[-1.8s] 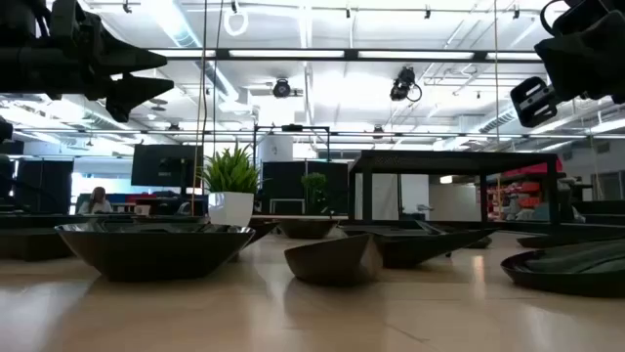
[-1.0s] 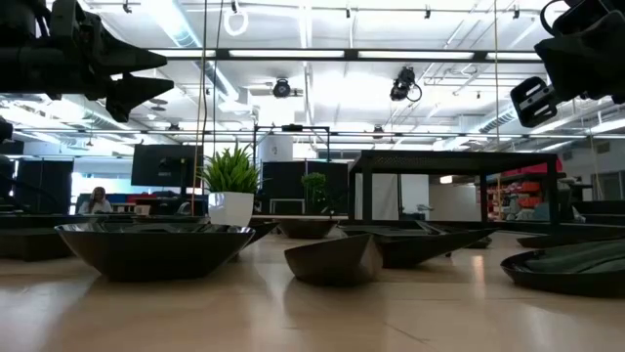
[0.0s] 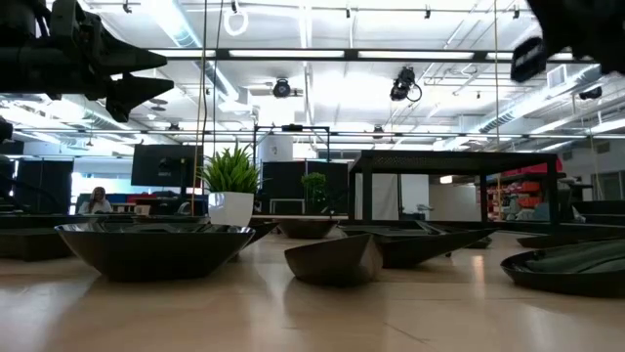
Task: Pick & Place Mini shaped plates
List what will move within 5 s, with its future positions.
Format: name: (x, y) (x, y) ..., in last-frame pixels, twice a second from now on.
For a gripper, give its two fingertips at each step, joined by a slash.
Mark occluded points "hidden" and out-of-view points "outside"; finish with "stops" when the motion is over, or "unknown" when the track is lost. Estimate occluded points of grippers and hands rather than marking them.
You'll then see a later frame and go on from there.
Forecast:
black mini shallow plate: (436, 232) (436, 232) (436, 232) (436, 232) (436, 232) (436, 232) (436, 232) (436, 232) (436, 232) (436, 232) (434, 219)
robot's right gripper: outside (474, 41)/(474, 42) (404, 88)/(411, 100) (395, 155)/(405, 156) (380, 143)/(389, 152) (468, 176)/(466, 179) (454, 197)/(465, 202) (452, 244)/(465, 239) (445, 248)/(461, 243) stops

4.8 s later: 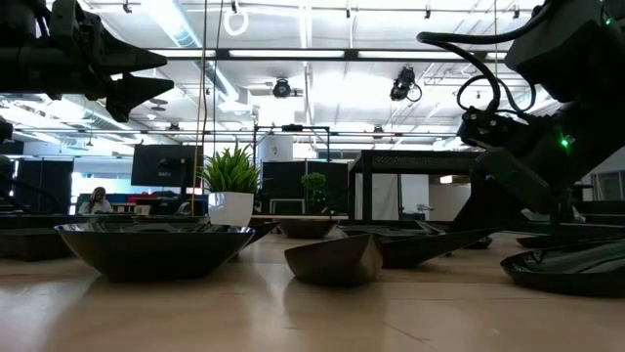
black mini shallow plate: (436, 232) (432, 200) (419, 166) (392, 130) (384, 128) (388, 150) hidden hidden hidden hidden hidden
robot's right gripper: (446, 246)/(458, 243) (434, 235)/(445, 233) (385, 95)/(398, 110) (363, 88)/(382, 99) (362, 140)/(381, 146) (367, 148)/(384, 155) (367, 156)/(385, 161) (366, 152)/(386, 157) (350, 68)/(363, 83) (427, 82)/(400, 110) (388, 205)/(380, 200)

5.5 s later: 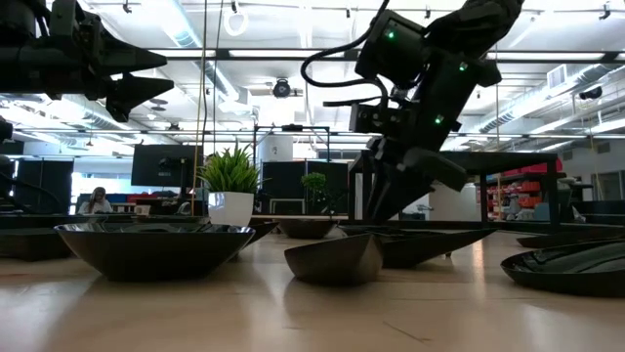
black mini square dish: (365, 236) (365, 236) (365, 236) (365, 236) (366, 211) (379, 119) (416, 122) hidden hidden hidden hidden
robot's right gripper: (376, 223)/(371, 217) (379, 227)/(372, 221) (377, 227)/(370, 221) (372, 241)/(367, 235) (368, 214)/(368, 213) (386, 67)/(385, 68) (425, 113)/(425, 113) (420, 149)/(419, 148) (425, 152)/(424, 150) (432, 151)/(429, 145) (423, 106)/(423, 106)

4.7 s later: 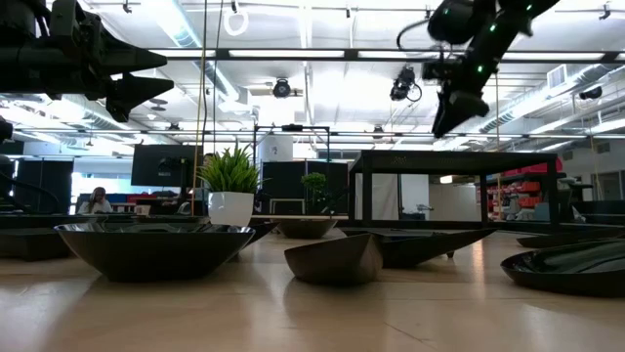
black mini square dish: hidden hidden hidden hidden hidden hidden hidden hidden hidden (527, 179) (398, 58)
robot's right gripper: (435, 134)/(434, 129) (408, 85)/(407, 90) (464, 104)/(449, 120) outside/(603, 159) outside outside outside outside outside (578, 141)/(571, 140) (410, 61)/(409, 60)

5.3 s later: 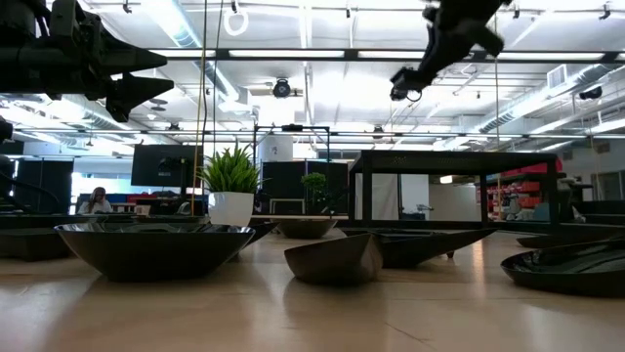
black mini square dish: (409, 80) (418, 135) (419, 146) (425, 150) (425, 150) hidden hidden hidden hidden hidden hidden
robot's left gripper: (173, 84)/(166, 63) (173, 84)/(166, 63) (173, 84)/(166, 62) (173, 84)/(166, 62) (173, 84)/(166, 63) (173, 84)/(166, 63) (173, 84)/(166, 63) (173, 84)/(166, 63) (173, 84)/(166, 61) (158, 14)/outside (170, 57)/(152, 16)
robot's right gripper: (418, 83)/(418, 83) (420, 134)/(420, 133) (422, 147)/(422, 146) (428, 149)/(428, 149) (428, 149)/(428, 148) (428, 150)/(427, 148) (426, 147)/(425, 144) (367, 71)/(368, 77) outside (341, 18)/(341, 22) (341, 20)/(341, 24)

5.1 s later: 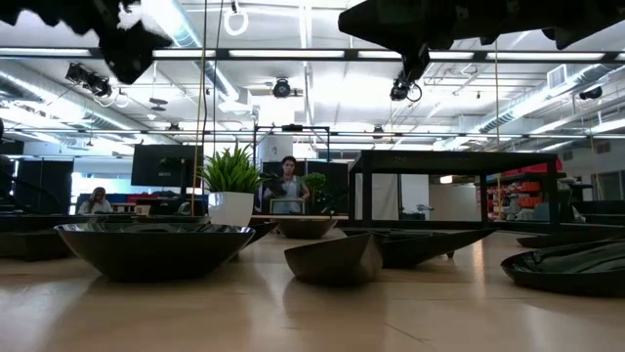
robot's left gripper: (172, 34)/outside outside outside outside outside outside outside outside outside (95, 3)/(95, 3) outside
robot's right gripper: (341, 21)/(341, 25) (338, 27)/(338, 31) (337, 35)/(337, 39) (336, 37)/(336, 40) (334, 42)/(334, 45) (334, 43)/(334, 46) (334, 45)/(335, 48) (334, 46)/(335, 48) (334, 46)/(335, 48) (333, 37)/(333, 40) outside

